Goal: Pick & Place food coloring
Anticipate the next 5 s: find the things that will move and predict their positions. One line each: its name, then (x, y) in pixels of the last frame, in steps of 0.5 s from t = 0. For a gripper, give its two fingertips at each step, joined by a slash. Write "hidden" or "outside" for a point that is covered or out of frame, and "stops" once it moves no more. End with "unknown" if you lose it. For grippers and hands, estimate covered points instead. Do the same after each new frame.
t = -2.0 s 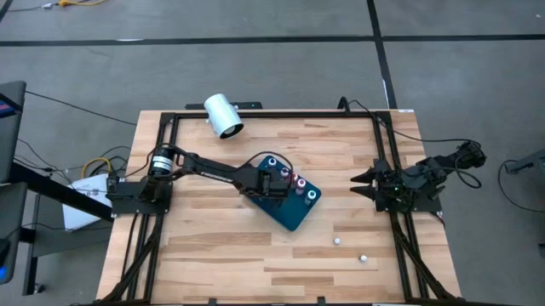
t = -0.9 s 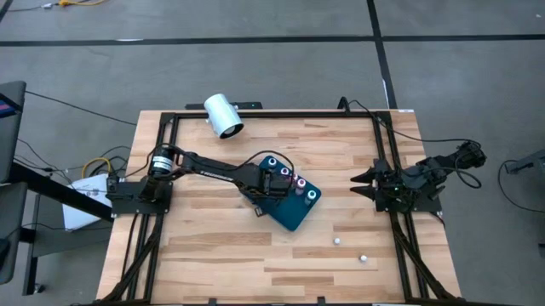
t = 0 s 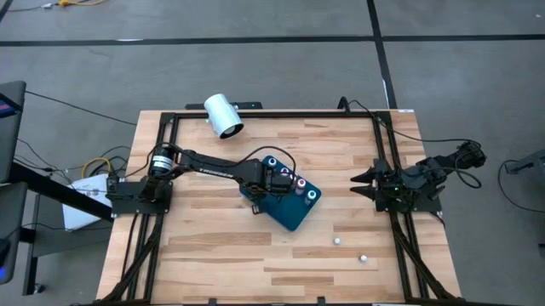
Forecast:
robot's left gripper: (255, 187)/(256, 190) (250, 187)/(250, 191) (242, 190)/(242, 194) (252, 186)/(252, 190) (252, 187)/(252, 192) (249, 186)/(250, 193) (264, 179)/(267, 187) (261, 170)/(265, 178) (255, 178)/(259, 186) (245, 187)/(249, 193) (226, 178)/(229, 184)

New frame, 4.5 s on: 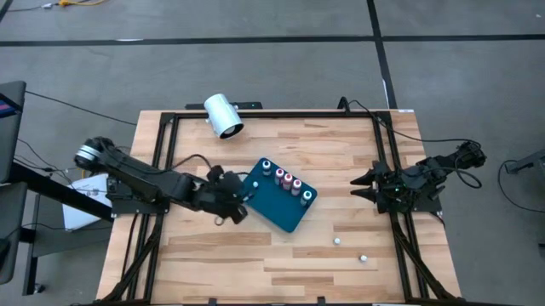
robot's left gripper: (245, 187)/(249, 193) (226, 178)/(229, 184) (216, 178)/(217, 184) (215, 183)/(215, 189) (215, 188)/(215, 194) (215, 192)/(214, 198) stops
robot's right gripper: (351, 192)/(350, 183) (350, 191)/(350, 182) (352, 197)/(353, 187) (342, 217)/(344, 206) (339, 245)/(341, 234) (339, 249)/(340, 238) (335, 238)/(337, 227) (336, 245)/(338, 234) stops

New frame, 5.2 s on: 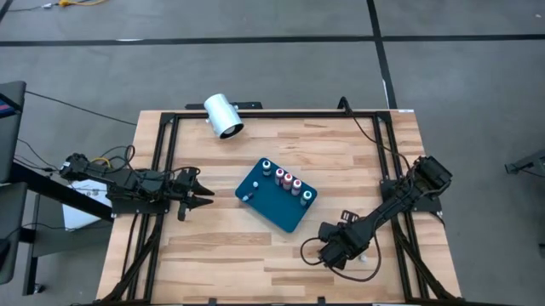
robot's right gripper: (336, 243)/(339, 235) (336, 242)/(337, 238) (334, 242)/(336, 238) (311, 235)/(312, 231) (291, 220)/(292, 217) (275, 208)/(277, 205) (261, 197)/(262, 193) (263, 192)/(264, 189) (264, 191)/(266, 187) (261, 191)/(263, 187) (261, 196)/(263, 193)

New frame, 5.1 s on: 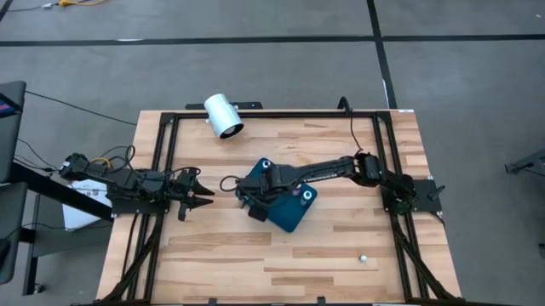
robot's right gripper: (261, 197)/(263, 193) (265, 197)/(267, 194) (266, 202)/(268, 198) (265, 199)/(266, 196) (263, 201)/(266, 192) (266, 196)/(269, 187) (277, 199)/(279, 190) (282, 202)/(283, 194) (296, 207)/(297, 200) (329, 220)/(330, 214) (363, 243)/(363, 236)

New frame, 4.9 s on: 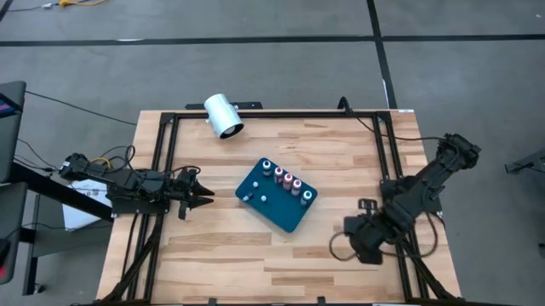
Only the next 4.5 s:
robot's right gripper: (358, 238)/(358, 231) (374, 255)/(373, 247) (373, 260)/(370, 253) (369, 268)/(364, 255) (363, 262)/(360, 250) (363, 265)/(360, 254) (362, 262)/(361, 255) (365, 261)/(365, 258) (347, 256)/(346, 252) (295, 217)/(294, 213)

